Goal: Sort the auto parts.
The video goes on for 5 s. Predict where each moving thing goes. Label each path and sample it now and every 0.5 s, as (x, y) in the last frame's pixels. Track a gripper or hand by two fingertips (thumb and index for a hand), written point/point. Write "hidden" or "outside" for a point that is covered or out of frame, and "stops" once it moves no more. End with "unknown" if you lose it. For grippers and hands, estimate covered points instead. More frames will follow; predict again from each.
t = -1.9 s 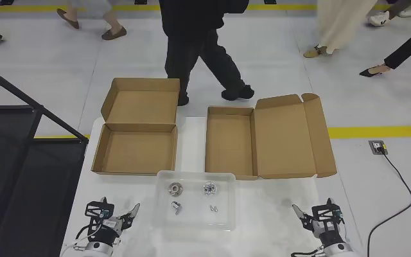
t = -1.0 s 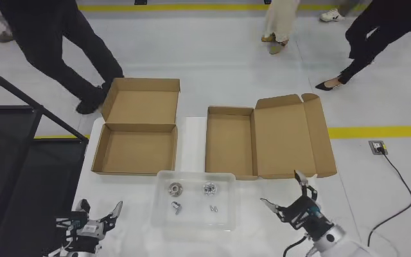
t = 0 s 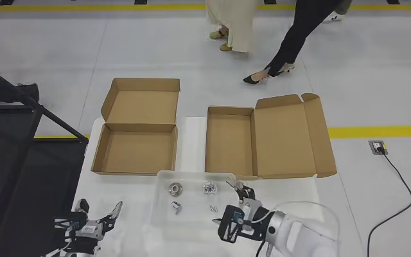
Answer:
silver toothed hub: (209, 189) (209, 189) (209, 189) (209, 189) hidden hidden hidden hidden (226, 153) (226, 149) (223, 141)
hand with wristwatch: outside outside outside outside (349, 69)/(344, 76) (303, 67)/(305, 72) (250, 62)/(253, 67) (199, 57)/(203, 63) (152, 56)/(158, 61) (127, 58)/(135, 66) (79, 46)/(87, 56)
robot's left gripper: (80, 201)/(124, 204) (75, 206)/(118, 206) stops
robot's right gripper: (213, 224)/(230, 176) (198, 224)/(208, 177) (201, 225)/(210, 179) (196, 219)/(216, 184) (198, 207)/(221, 183) (199, 203)/(220, 183) (203, 194)/(214, 184) (197, 191)/(208, 179) (217, 160)/(229, 148) (221, 147)/(231, 137) (217, 141)/(229, 132)

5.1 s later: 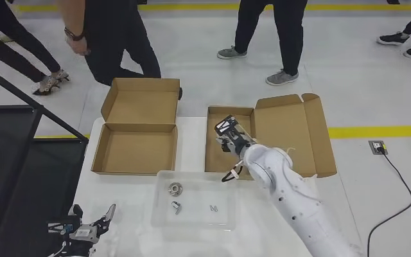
hand with wristwatch: (67, 42)/(76, 53) (26, 58)/(37, 68) outside outside outside outside outside outside outside outside outside
hand with green sleeve on the right: outside outside outside outside outside (322, 43)/(314, 54) (268, 38)/(264, 46) (231, 27)/(226, 36) (199, 36)/(197, 44) (167, 45)/(168, 51) (149, 48)/(150, 55)
robot's right gripper: (217, 139)/(229, 130) (218, 140)/(230, 133) (219, 143)/(230, 137) (218, 144)/(231, 137) (211, 143)/(238, 128) (205, 148)/(233, 123) (200, 194)/(220, 156) (199, 198)/(216, 160) (203, 212)/(216, 183) (206, 211)/(216, 195) (206, 210)/(215, 200)

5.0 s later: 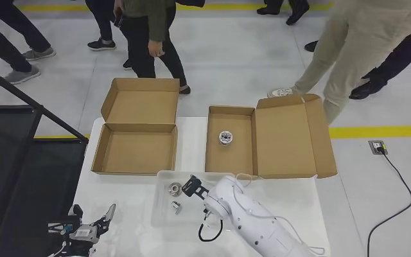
hand with green sleeve on the right: (149, 48)/(150, 55) (85, 28)/(87, 41) outside outside outside outside outside outside outside outside outside
hand with green sleeve on the left: (121, 11)/(115, 16) (80, 10)/(69, 16) (51, 5)/(46, 12) outside outside outside outside outside outside outside outside
robot's right gripper: (206, 210)/(215, 200) (205, 209)/(211, 202) (206, 210)/(211, 204) (210, 208)/(210, 208) (205, 195)/(206, 195) (210, 161)/(210, 161) (209, 154)/(210, 154) (225, 148)/(225, 148) (228, 148)/(228, 148) (223, 143)/(224, 143) (230, 151)/(230, 151)

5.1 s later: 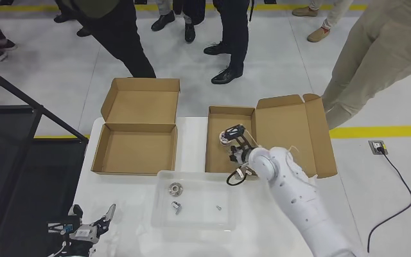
robot's right gripper: (230, 152)/(230, 152) (230, 155)/(230, 155) (226, 156)/(234, 152) (219, 150)/(227, 146) (209, 186)/(218, 175) (208, 215)/(214, 205) (213, 213)/(219, 204) (214, 211)/(220, 202) (216, 212)/(221, 204) (219, 207)/(219, 206) (210, 196)/(210, 195)

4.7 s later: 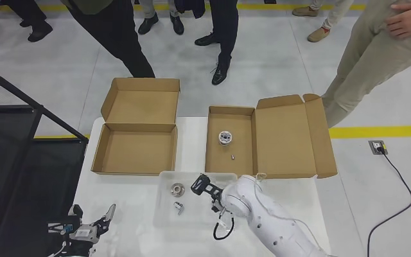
robot's right gripper: (214, 203)/(214, 202) (206, 186)/(207, 185) (207, 151)/(208, 150) (235, 133)/(234, 132) (224, 142)/(224, 141) (216, 152)/(216, 152) (219, 157)/(219, 157) (222, 158)/(222, 158) (219, 159)/(225, 155) (216, 156)/(222, 152) (209, 152)/(215, 148)

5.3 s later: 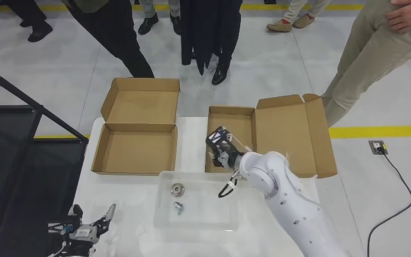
robot's left gripper: (74, 207)/(117, 206) (73, 205)/(117, 205) (98, 174)/(138, 199) (146, 167)/(163, 210) (155, 170)/(166, 214) (173, 170)/(168, 210) (175, 169)/(169, 208) (180, 173)/(169, 209) (181, 178)/(173, 209) (180, 178)/(173, 207) (180, 177)/(176, 202)
robot's right gripper: (208, 155)/(213, 150) (198, 166)/(213, 147) (199, 185)/(219, 147) (213, 213)/(225, 165) (214, 214)/(227, 166) (228, 214)/(244, 169) (234, 216)/(250, 171) stops

